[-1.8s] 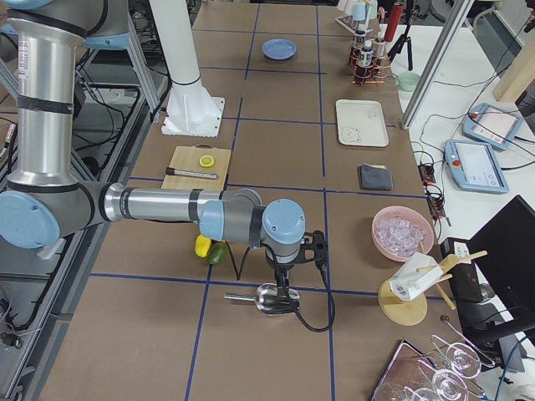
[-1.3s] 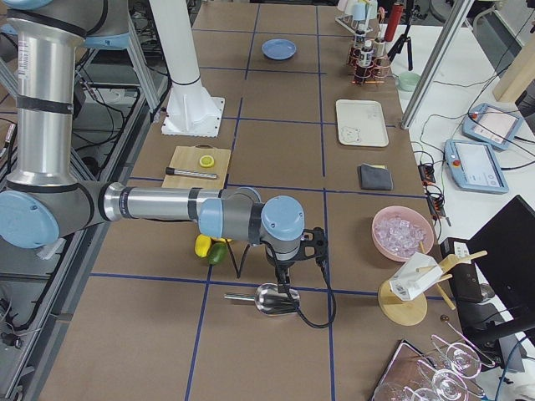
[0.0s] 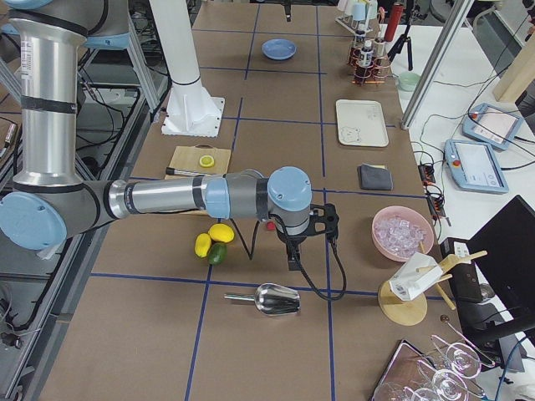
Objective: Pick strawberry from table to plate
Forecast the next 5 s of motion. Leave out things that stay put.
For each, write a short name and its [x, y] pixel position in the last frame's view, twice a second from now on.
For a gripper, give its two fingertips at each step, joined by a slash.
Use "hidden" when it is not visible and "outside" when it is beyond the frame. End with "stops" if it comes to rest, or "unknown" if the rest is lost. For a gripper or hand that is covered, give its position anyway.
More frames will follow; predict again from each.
blue plate: [278, 49] [278, 49] [278, 49] [278, 49] [278, 49] [278, 49] [278, 49] [284, 45] [291, 40] [297, 36] [306, 60]
robot's left gripper: [288, 19]/[288, 24] [282, 30]/[283, 35] [281, 34]/[281, 39] [280, 38]/[280, 42] [280, 40]/[281, 44] [280, 42]/[280, 46] [279, 44]/[280, 47] [280, 47]/[280, 47] [278, 42]/[279, 42] [291, 32]/[291, 33] [299, 54]/[299, 54]
robot's right gripper: [293, 233]/[295, 263] [293, 230]/[294, 261] [294, 228]/[294, 259] [294, 228]/[294, 258] [294, 228]/[294, 258] [294, 227]/[294, 258] [294, 227]/[294, 258] [294, 226]/[295, 256] [295, 224]/[295, 255] [295, 223]/[295, 254] [295, 218]/[296, 248]

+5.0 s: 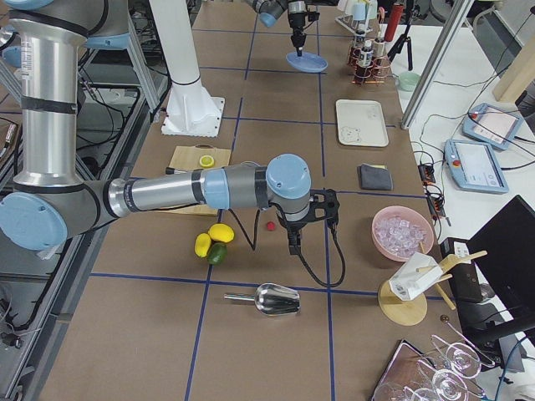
blue plate: [307, 62] [295, 87] [283, 112] stops
red strawberry: [270, 226] [270, 226] [270, 226] [270, 226] [270, 226] [270, 226] [270, 226] hidden hidden [276, 211] [288, 175]
robot's left gripper: [299, 56]/[299, 56] [286, 91]/[287, 91] [275, 105]/[275, 105] [273, 102]/[275, 104] [283, 78]/[288, 84] [294, 64]/[299, 70] [295, 64]/[299, 69] [295, 64]/[299, 69] [295, 64]/[300, 70] [295, 64]/[299, 70] [299, 57]/[303, 64]
robot's right gripper: [295, 217]/[296, 248] [295, 211]/[296, 241] [294, 193]/[292, 220] [293, 177]/[291, 203] [286, 177]/[285, 201] [279, 202]/[279, 224] [274, 210]/[275, 231] [271, 214]/[272, 233] [272, 221]/[273, 230] [275, 212]/[275, 219] [290, 164]/[291, 171]

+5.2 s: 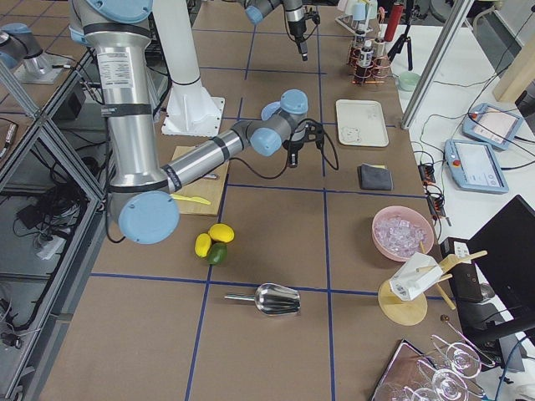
red strawberry: [292, 163] [288, 139] [285, 115] stops
robot's left gripper: [302, 54]/[305, 61] [309, 40]/[308, 50] [314, 26]/[312, 37] [315, 25]/[312, 36] [315, 25]/[312, 36] [315, 25]/[312, 35] [315, 15]/[312, 25] outside/[308, 6] outside/[303, 0] outside outside/[297, 0]
robot's right gripper: [293, 146]/[293, 152] [290, 115]/[290, 121] [285, 111]/[285, 115] [282, 115]/[283, 119] [283, 115]/[283, 120] [285, 104]/[286, 116] [292, 102]/[295, 114] [304, 131]/[311, 146] [301, 180]/[310, 202] [292, 225]/[298, 253] [296, 240]/[303, 269]

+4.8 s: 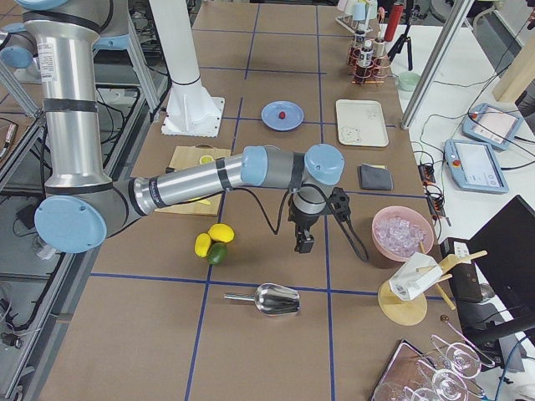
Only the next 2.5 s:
robot's right gripper: [295, 234]/[303, 263] [292, 243]/[297, 273] [288, 249]/[292, 279] stops

